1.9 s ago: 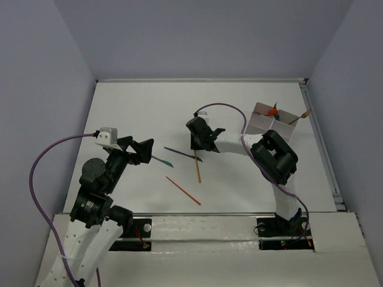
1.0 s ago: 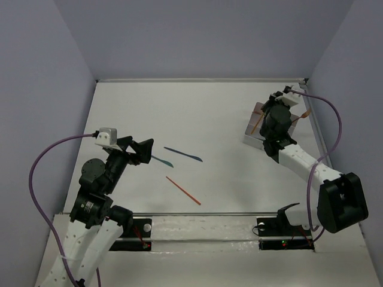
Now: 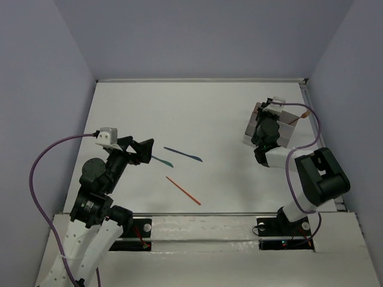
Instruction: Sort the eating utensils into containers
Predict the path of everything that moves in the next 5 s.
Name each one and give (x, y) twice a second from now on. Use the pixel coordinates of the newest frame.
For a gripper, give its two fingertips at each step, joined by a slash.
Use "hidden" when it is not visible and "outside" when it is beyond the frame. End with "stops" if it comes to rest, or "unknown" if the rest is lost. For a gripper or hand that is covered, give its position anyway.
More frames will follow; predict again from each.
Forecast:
red-orange chopstick: (183, 190) (183, 190) (183, 190) (183, 190) (183, 190) (199, 156) (236, 123) (262, 113) (262, 118) hidden (267, 132)
right gripper: (257, 115)/(261, 116) (235, 109)/(242, 114) (189, 173)/(198, 168) (181, 187)/(189, 181) (180, 189)/(184, 186) (197, 154)/(200, 153) (234, 122)/(238, 123) (258, 116)/(262, 118) (255, 122)/(259, 123) (245, 122)/(252, 126) (203, 129)/(211, 130)

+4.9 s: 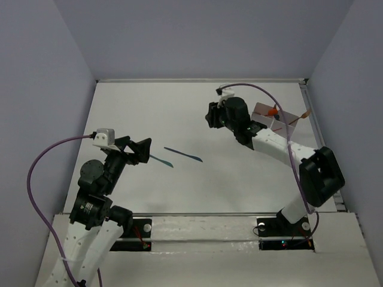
dark blue plastic knife: (184, 154) (184, 154) (184, 154) (184, 154) (184, 154) (184, 153) (182, 147) (183, 147) (191, 148) (195, 148) (206, 155)
right gripper: (208, 124)/(215, 127) (185, 146)/(193, 143) (177, 151)/(185, 147) (175, 159)/(182, 152) (181, 166)/(190, 160) (181, 164)/(193, 160) (179, 149)/(189, 146) (180, 150)/(186, 148) (188, 153)/(192, 152) (194, 152)/(198, 150) (205, 157)/(209, 156)

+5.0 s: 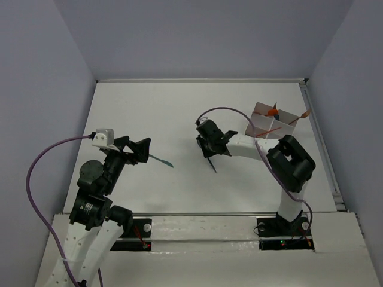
dark blue plastic knife: (206, 155) (260, 117) (295, 110) (296, 110) (290, 116) (288, 134) (287, 138) stops
right gripper: (205, 157)/(209, 156) (258, 121)/(262, 123) (287, 113)/(290, 116) (288, 113)/(292, 116) (284, 117)/(288, 120) (278, 116)/(286, 120) (239, 124)/(248, 128) (204, 136)/(213, 140) (184, 155)/(193, 153) (165, 165)/(174, 161) (159, 172)/(168, 167)

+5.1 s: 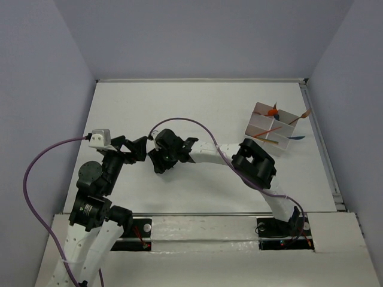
teal plastic knife: (158, 159) (158, 154) (153, 154) (161, 154) (181, 157) (184, 157) (204, 158) (250, 130) (290, 115) (296, 112) hidden
left gripper: (147, 136)/(124, 136) (147, 136)/(124, 136) (147, 136)/(124, 136) (147, 136)/(124, 136) (147, 136)/(124, 136) (147, 136)/(125, 136) (147, 137)/(125, 136) (150, 140)/(129, 137) (154, 144)/(133, 139) stops
right gripper: (158, 173)/(168, 168) (156, 158)/(166, 154) (151, 153)/(160, 150) (160, 160)/(164, 158) (181, 164)/(186, 162) (184, 160)/(188, 159) (203, 161)/(207, 160) (246, 135)/(250, 136) (282, 119)/(286, 121) (286, 116)/(290, 119) (280, 116)/(288, 120)

